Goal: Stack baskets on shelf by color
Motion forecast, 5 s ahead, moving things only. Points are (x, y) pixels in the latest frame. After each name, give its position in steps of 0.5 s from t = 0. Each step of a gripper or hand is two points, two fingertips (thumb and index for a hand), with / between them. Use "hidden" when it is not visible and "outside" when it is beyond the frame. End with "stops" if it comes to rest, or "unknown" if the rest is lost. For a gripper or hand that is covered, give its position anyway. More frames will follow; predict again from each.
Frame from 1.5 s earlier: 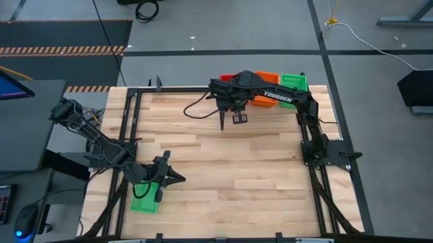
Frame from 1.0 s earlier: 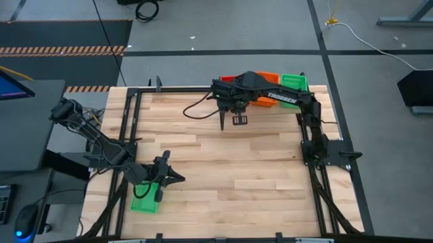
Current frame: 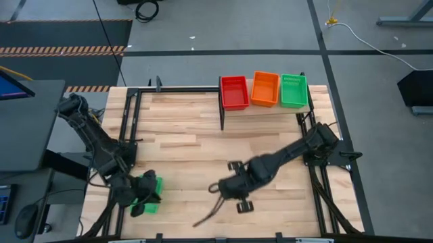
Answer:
green plastic basket: (147, 194) (147, 194) (147, 194) (148, 192) (151, 186) (184, 156) (225, 110) (224, 124) (223, 137) (223, 148) (228, 150)
robot's left gripper: (161, 200)/(161, 202) (151, 205)/(150, 207) (140, 212)/(139, 217) (142, 206)/(140, 217) (153, 200)/(153, 201) (186, 175)/(186, 175) (226, 132)/(226, 132) (215, 138)/(215, 138) (207, 156)/(206, 156) (205, 157)/(205, 157) (212, 158)/(212, 158)
robot's right gripper: (233, 193)/(232, 190) (248, 198)/(248, 195) (252, 202)/(252, 199) (249, 210)/(249, 206) (250, 217)/(250, 214) (247, 213)/(247, 210) (241, 209)/(241, 205) (244, 189)/(244, 186) (254, 151)/(257, 147) (247, 148)/(250, 143) (239, 152)/(242, 146)

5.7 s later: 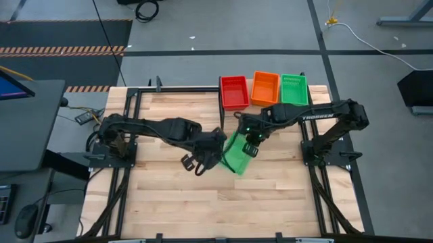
green plastic basket: (236, 153) (251, 129) (265, 105) (281, 88) (297, 83) (302, 87) (298, 98) stops
green plastic basket: (294, 90) (294, 90) (294, 90) (294, 90) (294, 90) (295, 93) (296, 99) stops
robot's left gripper: (215, 153)/(211, 156) (222, 130)/(218, 138) (219, 124)/(216, 130) (212, 117)/(210, 122) (208, 114)/(207, 118) (208, 114)/(207, 117) (209, 114)/(208, 117) (209, 114)/(208, 117) (215, 104)/(215, 108) (219, 110)/(218, 114) (225, 106)/(223, 110)
robot's right gripper: (247, 142)/(247, 142) (260, 121)/(261, 120) (278, 87)/(279, 86) (291, 72)/(292, 72) (313, 63)/(313, 63) (313, 75)/(313, 74) (308, 81)/(309, 78) (306, 84)/(309, 76) (287, 96)/(288, 89) (281, 110)/(284, 104) (297, 116)/(300, 109)

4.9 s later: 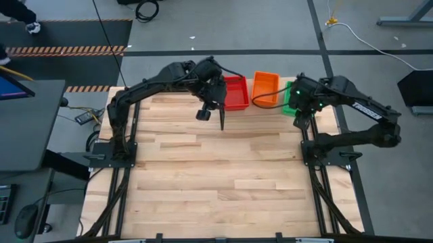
green plastic basket: (297, 99) (296, 97) (296, 92) stops
green plastic basket: (296, 100) (296, 98) (296, 93) stops
human hand: outside outside outside outside outside outside outside (1, 240)/(9, 226) (3, 233)/(19, 213) stops
robot's left gripper: (224, 107)/(223, 110) (225, 106)/(223, 110) (223, 108)/(222, 111) (221, 109)/(220, 112) (217, 108)/(216, 112) (208, 106)/(207, 109) (207, 107)/(206, 110) (207, 106)/(206, 110) (207, 106)/(206, 110) (207, 106)/(206, 110) (209, 97)/(209, 99)
robot's right gripper: (296, 116)/(298, 110) (300, 115)/(301, 108) (299, 108)/(299, 101) (305, 106)/(306, 99) (286, 103)/(288, 96) (262, 103)/(262, 95) (268, 106)/(268, 99) (269, 107)/(269, 106) (272, 106)/(272, 104) (274, 107)/(274, 102) (276, 114)/(277, 108)

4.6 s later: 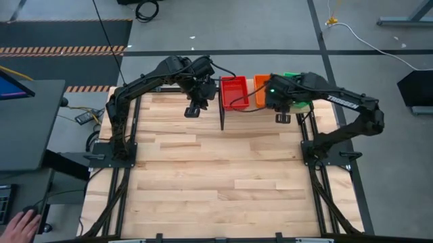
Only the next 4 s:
robot's left gripper: (207, 106)/(206, 110) (208, 95)/(208, 96) (204, 97)/(204, 97) (186, 116)/(187, 117) (180, 132)/(180, 133) (176, 140)/(176, 140) (175, 143)/(175, 143) (174, 145)/(174, 146) (174, 146)/(174, 147)
robot's right gripper: (275, 106)/(276, 101) (278, 115)/(279, 109) (282, 130)/(284, 126) (289, 139)/(290, 135) (284, 147)/(281, 142) (273, 148)/(271, 144) (268, 145)/(267, 141) stops

